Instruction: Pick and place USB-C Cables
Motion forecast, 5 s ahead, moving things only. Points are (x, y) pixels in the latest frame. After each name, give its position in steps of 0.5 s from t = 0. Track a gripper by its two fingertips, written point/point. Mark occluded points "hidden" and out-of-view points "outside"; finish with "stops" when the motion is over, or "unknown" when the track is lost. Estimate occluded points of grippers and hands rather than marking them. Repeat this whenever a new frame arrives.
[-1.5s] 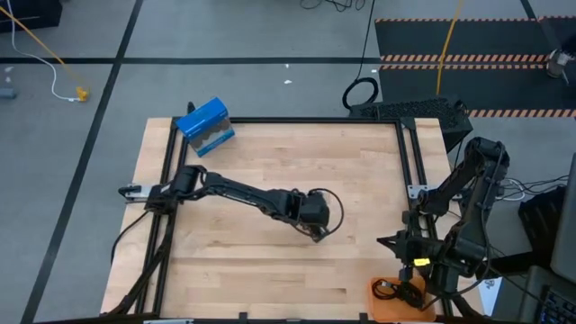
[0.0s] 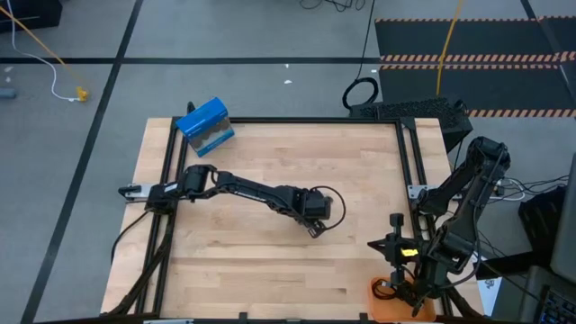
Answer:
purple coiled USB-C cable: (313, 212) (312, 211) (309, 216) (284, 220) (276, 226) (274, 234) (286, 235) (306, 231) (328, 232) (335, 234) (336, 233)
robot's left gripper: (309, 212)/(312, 217) (307, 215)/(308, 217) (302, 219)/(302, 222) (275, 219)/(275, 221) (246, 224)/(246, 227) (259, 231)/(259, 234) (285, 230)/(285, 232) (299, 229)/(298, 232) (325, 234)/(324, 236) (331, 236)/(331, 238) (331, 234)/(331, 236)
robot's right gripper: (368, 243)/(368, 243) (368, 243)/(368, 243) (367, 243)/(367, 243) (366, 244)/(366, 244) (364, 249)/(364, 249) (362, 254)/(362, 254) (354, 244)/(354, 244) (333, 238)/(333, 238) (333, 231)/(333, 231) (334, 239)/(333, 228) (333, 241)/(331, 226)

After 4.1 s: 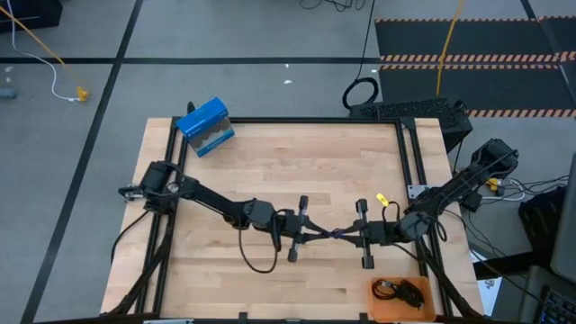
purple coiled USB-C cable: (333, 234) (336, 234) (336, 233) (337, 242) (339, 250) (344, 260) (363, 273) (381, 286) (390, 293) (391, 297) (392, 300)
robot's left gripper: (329, 235)/(329, 237) (331, 236)/(331, 238) (331, 234)/(331, 236) (331, 234)/(331, 237) (324, 229)/(321, 245) (310, 238)/(307, 254) (310, 236)/(307, 252) (312, 229)/(309, 245) stops
robot's right gripper: (333, 234)/(333, 233) (334, 240)/(333, 226) (332, 240)/(330, 228) (331, 234)/(331, 234) (334, 242)/(334, 242) (343, 258)/(343, 257) (374, 281)/(374, 280) (402, 300)/(402, 299) (401, 299)/(401, 298) (400, 304)/(400, 304) (398, 308)/(398, 308)

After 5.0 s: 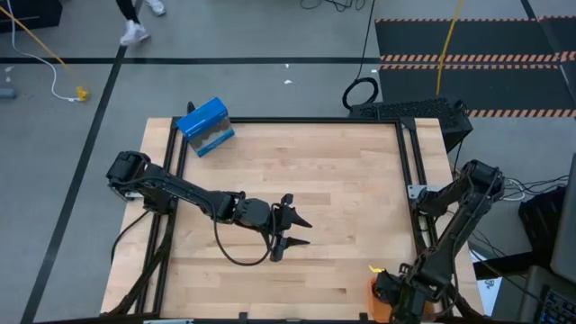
robot's left gripper: (312, 227)/(310, 243) (312, 227)/(309, 243) (312, 227)/(309, 243) (310, 224)/(307, 239) (299, 205)/(299, 216) (286, 212)/(286, 213) (277, 208)/(277, 209) (274, 206)/(274, 207) (264, 201)/(264, 201) (249, 197)/(249, 198) (246, 196)/(246, 196)
robot's right gripper: (398, 308)/(398, 308) (396, 309)/(396, 308) (398, 312)/(399, 306) (385, 283)/(385, 277) (366, 239)/(366, 239) (356, 237)/(356, 237) (356, 227)/(356, 227) (356, 220)/(356, 220) (356, 219)/(356, 219) (355, 217)/(355, 217) (357, 209)/(357, 209)

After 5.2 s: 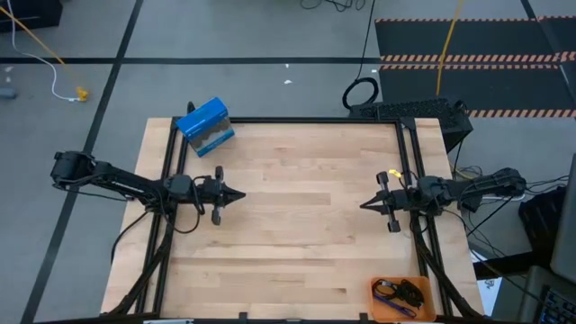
robot's left gripper: (246, 196)/(246, 196) (246, 196)/(246, 196) (246, 196)/(246, 197) (246, 196)/(246, 196) (246, 193)/(246, 194) (245, 198)/(245, 198) (237, 196)/(237, 196) (230, 194)/(230, 194) stops
robot's right gripper: (360, 207)/(360, 207) (362, 200)/(362, 200) (361, 192)/(361, 192) (360, 187)/(360, 187) stops

